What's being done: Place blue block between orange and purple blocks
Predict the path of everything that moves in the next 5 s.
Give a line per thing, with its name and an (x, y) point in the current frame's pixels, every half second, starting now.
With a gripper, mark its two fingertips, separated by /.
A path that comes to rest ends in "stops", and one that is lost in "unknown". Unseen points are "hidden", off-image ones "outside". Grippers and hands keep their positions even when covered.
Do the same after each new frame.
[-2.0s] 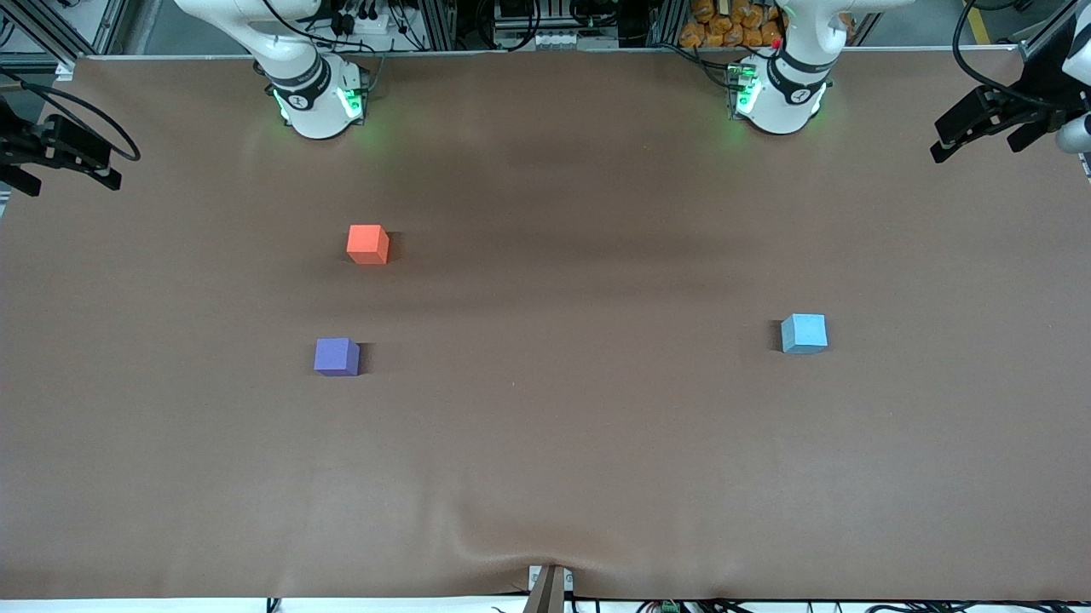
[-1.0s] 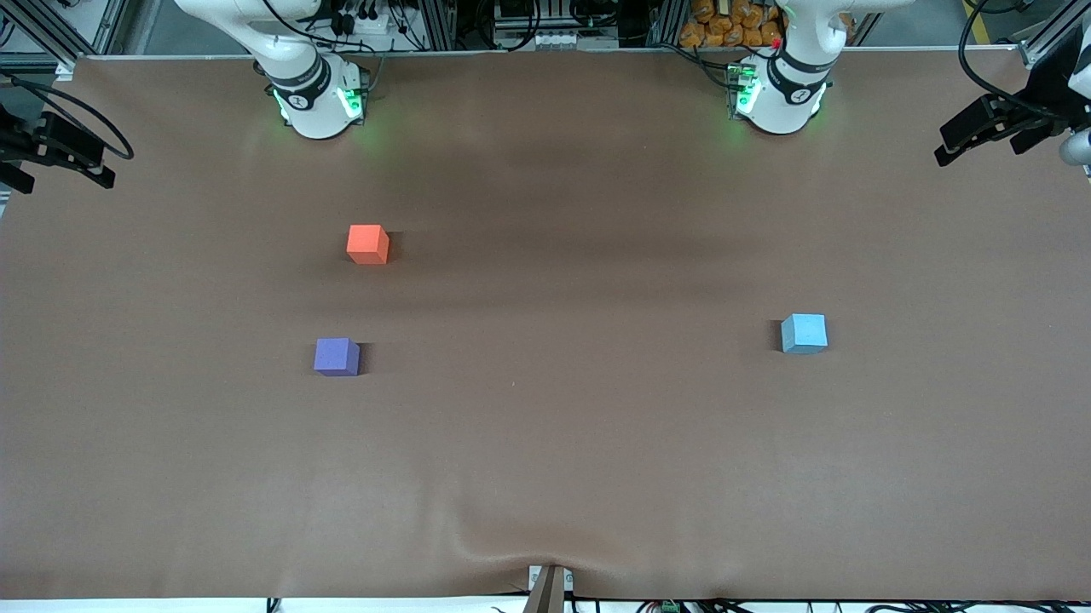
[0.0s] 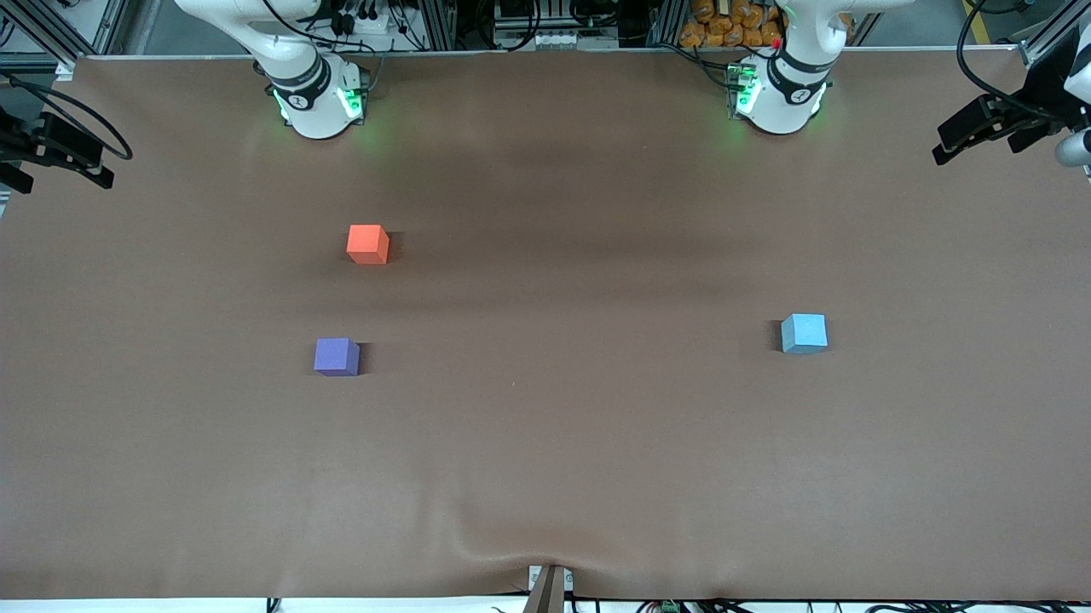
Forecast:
light blue block: (805, 334) (805, 334) (805, 334) (805, 334) (805, 334) (805, 334) (805, 334) (803, 334) (767, 338) (666, 331) (560, 311)
robot's left gripper: (939, 159)/(1008, 147) (937, 161)/(1006, 149) (920, 197)/(985, 186) (864, 244)/(921, 235) (824, 303)/(873, 295) (801, 328)/(846, 319) (790, 330)/(833, 323) (781, 333)/(823, 326) (761, 331)/(787, 329) (655, 321)/(682, 325) (536, 289)/(560, 301)

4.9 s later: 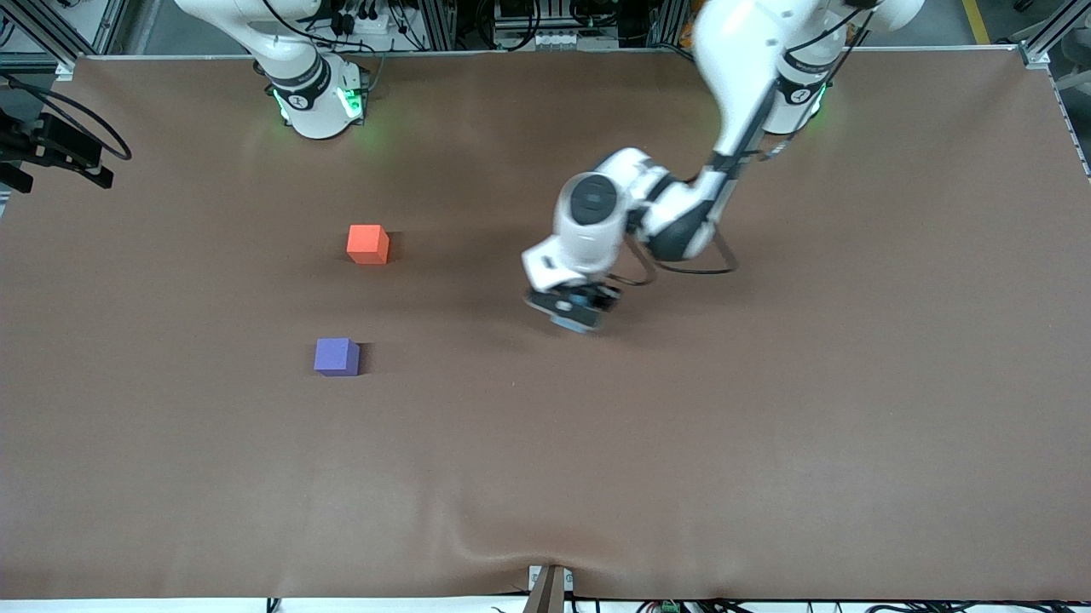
light blue block: (576, 312) (521, 309) (507, 311) (506, 312) (506, 312) (506, 312) (506, 312) (506, 312) (507, 313) (508, 314) (493, 314)
robot's left gripper: (563, 296)/(588, 306) (510, 293)/(530, 307) (491, 294)/(522, 315) (495, 296)/(540, 320) (690, 293)/(758, 311) (899, 269)/(977, 266) (950, 216)/(1024, 200) (946, 202)/(1017, 185) (942, 204)/(1013, 187) stops
robot's right gripper: (33, 186)/(108, 181) (32, 185)/(107, 181) (32, 186)/(106, 182) (71, 218)/(139, 214) (155, 265)/(214, 260) (304, 284)/(355, 296) (437, 288)/(480, 306) (466, 304)/(504, 325) (482, 298)/(518, 321) (491, 301)/(524, 322) (483, 301)/(505, 315)

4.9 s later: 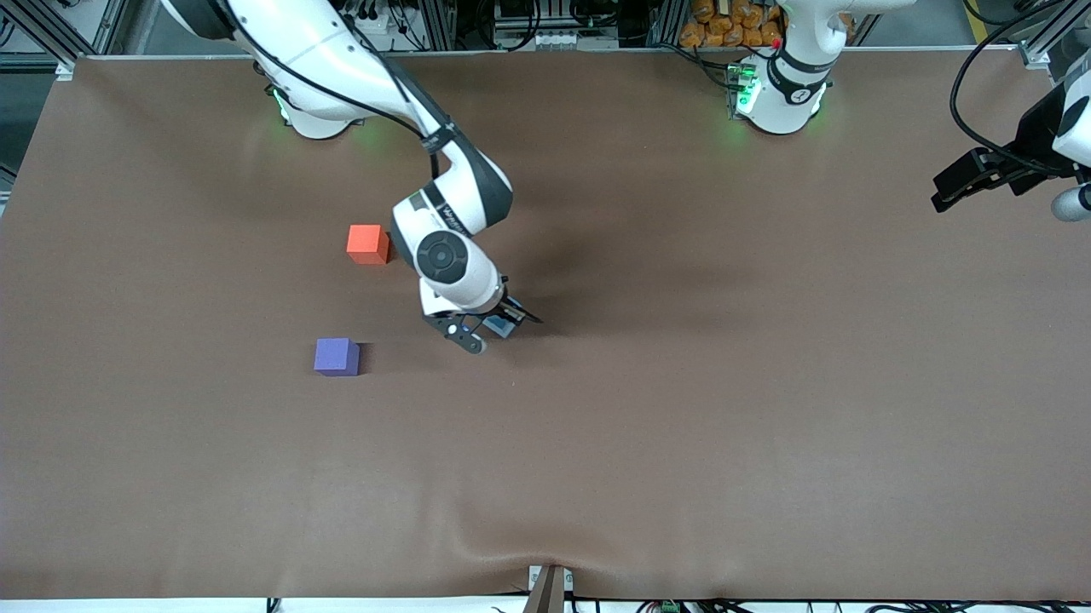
light blue block: (501, 315) (442, 308) (383, 300) (350, 297) stops
robot's left gripper: (939, 206)/(1010, 190) (937, 207)/(1008, 191) (933, 207)/(1003, 191) (926, 210)/(995, 195) (925, 206)/(994, 191) (924, 206)/(993, 191) (924, 207)/(993, 191) (926, 205)/(995, 190) (927, 203)/(997, 187) (929, 194)/(1000, 178) (918, 169)/(991, 158)
robot's right gripper: (491, 303)/(512, 317) (393, 288)/(420, 294) (339, 288)/(365, 289) (336, 293)/(361, 294) (331, 294)/(355, 295) (334, 298)/(358, 299) (333, 298)/(358, 299) (306, 293)/(350, 297) (217, 305)/(272, 310) (135, 280)/(197, 283) (68, 222)/(141, 223)

